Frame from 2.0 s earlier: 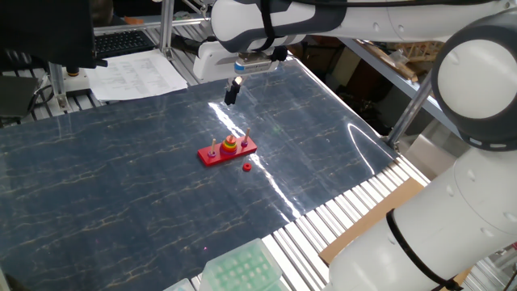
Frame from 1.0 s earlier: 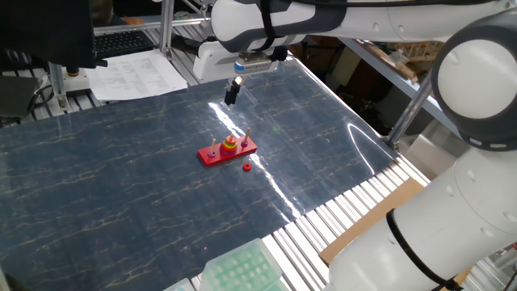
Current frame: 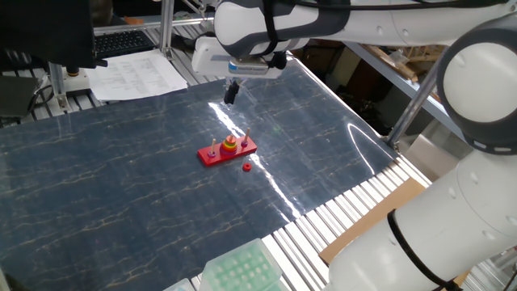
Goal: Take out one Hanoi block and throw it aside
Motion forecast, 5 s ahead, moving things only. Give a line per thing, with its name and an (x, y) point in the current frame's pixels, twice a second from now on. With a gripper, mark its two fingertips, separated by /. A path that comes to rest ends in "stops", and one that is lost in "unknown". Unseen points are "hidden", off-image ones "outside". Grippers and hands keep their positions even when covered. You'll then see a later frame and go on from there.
gripper: (228, 101)/(228, 101) (226, 98)/(226, 98) (228, 92)/(228, 92) (231, 92)/(231, 92) (232, 91)/(232, 91) (232, 92)/(232, 92) (232, 92)/(232, 92) (231, 95)/(231, 95) (233, 98)/(233, 98) (236, 104)/(236, 104) (236, 111)/(236, 111)

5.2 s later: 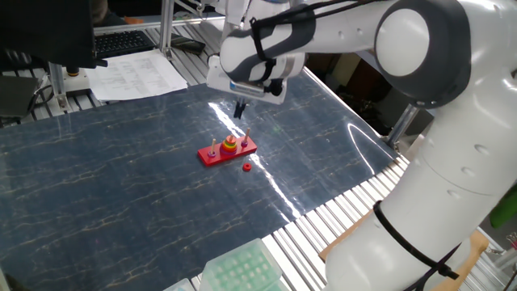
gripper: (237, 117)/(237, 117) (236, 123)/(236, 123) (236, 124)/(236, 124) (235, 127)/(235, 127) (235, 129)/(235, 129) (235, 129)/(235, 129) (235, 129)/(235, 129) (232, 133)/(232, 133) stops

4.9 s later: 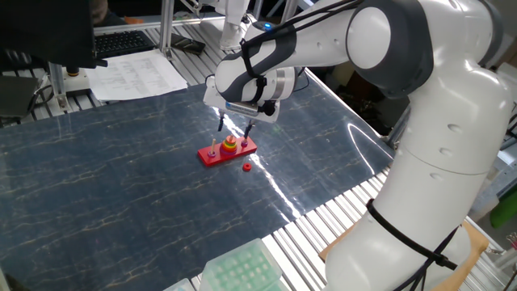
gripper: (231, 133)/(231, 133) (240, 135)/(223, 131) (243, 139)/(216, 133) (242, 141)/(215, 135) (242, 144)/(215, 138) (242, 144)/(215, 138) (242, 144)/(215, 138) (242, 144)/(215, 138) (242, 144)/(215, 138) (233, 142)/(226, 140) (235, 139)/(228, 137)

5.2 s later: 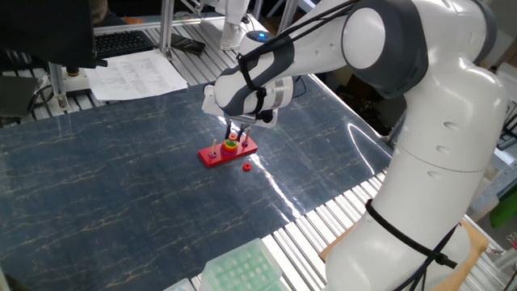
orange Hanoi ring: (233, 137) (232, 134) (231, 131) (230, 129) (225, 131) (221, 132) (217, 130) (213, 128) (209, 128) (207, 135) (205, 139)
gripper: (235, 139)/(228, 138) (238, 134)/(231, 133) (236, 131)/(228, 130) (233, 131)/(226, 129) (227, 133)/(219, 131) (223, 136)/(216, 134) (219, 131)/(212, 129) (213, 126)/(206, 124) (211, 132)/(205, 130) stops

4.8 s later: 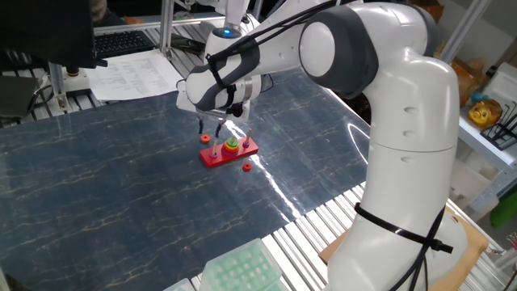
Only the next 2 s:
gripper: (211, 133)/(205, 132) (211, 133)/(205, 132) (222, 136)/(195, 131) (225, 130)/(197, 126) (234, 121)/(205, 118)

